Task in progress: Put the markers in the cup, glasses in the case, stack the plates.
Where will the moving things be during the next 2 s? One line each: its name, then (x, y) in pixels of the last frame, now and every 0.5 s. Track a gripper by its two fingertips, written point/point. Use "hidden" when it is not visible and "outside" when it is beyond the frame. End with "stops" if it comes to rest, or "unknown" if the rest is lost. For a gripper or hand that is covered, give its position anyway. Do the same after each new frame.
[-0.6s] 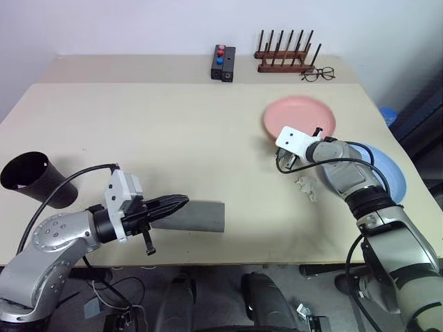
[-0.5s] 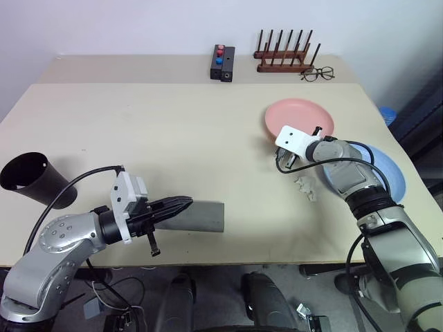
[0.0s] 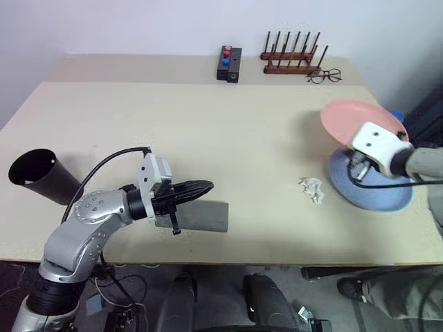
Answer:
pink plate: (364, 128) (369, 168) (367, 170) stops
crumpled white tissue: (312, 190) (307, 187) (320, 183) (337, 176) (352, 169)
left gripper: (213, 183)/(213, 185) (215, 182)/(215, 184) (202, 181)/(202, 183) (197, 178)/(198, 180) (187, 173)/(188, 175)
right gripper: (350, 145)/(348, 149) (353, 163)/(338, 187) (343, 158)/(335, 178) (350, 157)/(342, 172) (353, 146)/(341, 162)

